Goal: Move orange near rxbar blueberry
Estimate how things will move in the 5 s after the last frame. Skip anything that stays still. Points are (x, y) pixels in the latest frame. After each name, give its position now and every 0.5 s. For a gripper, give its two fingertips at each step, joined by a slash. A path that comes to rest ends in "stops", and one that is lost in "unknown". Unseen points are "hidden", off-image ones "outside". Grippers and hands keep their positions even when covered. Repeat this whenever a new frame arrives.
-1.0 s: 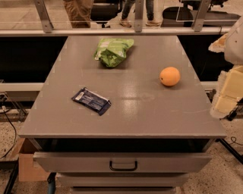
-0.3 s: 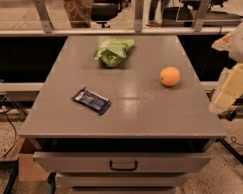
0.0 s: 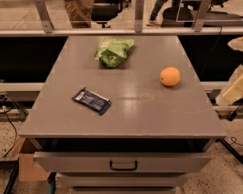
orange: (170, 77) (170, 77) (170, 77) (170, 77) (170, 77) (170, 77) (170, 77) (170, 77) (170, 77) (168, 78) (163, 75)
robot gripper: (219, 102)/(229, 44) (219, 97)/(234, 45) (219, 92)/(238, 45) (202, 90)/(222, 48) (185, 89)/(203, 51) (173, 90)/(191, 54) (166, 91)/(184, 56) (162, 91)/(180, 59) (160, 92)/(177, 63) (161, 86)/(170, 68) (157, 81)/(162, 65)

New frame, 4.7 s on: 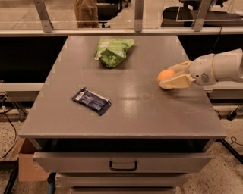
orange: (167, 79) (161, 73) (154, 73) (146, 77) (136, 83) (125, 89) (119, 93) (116, 96) (116, 97) stops
robot gripper: (161, 84)/(167, 70) (155, 80)/(160, 63) (149, 81)/(152, 62) (142, 85)/(144, 66) (131, 92)/(134, 72) (120, 98)/(123, 79) (114, 102)/(118, 82) (110, 104)/(115, 85) (110, 109)/(115, 83) (113, 115)/(120, 77) (119, 116)/(128, 70)

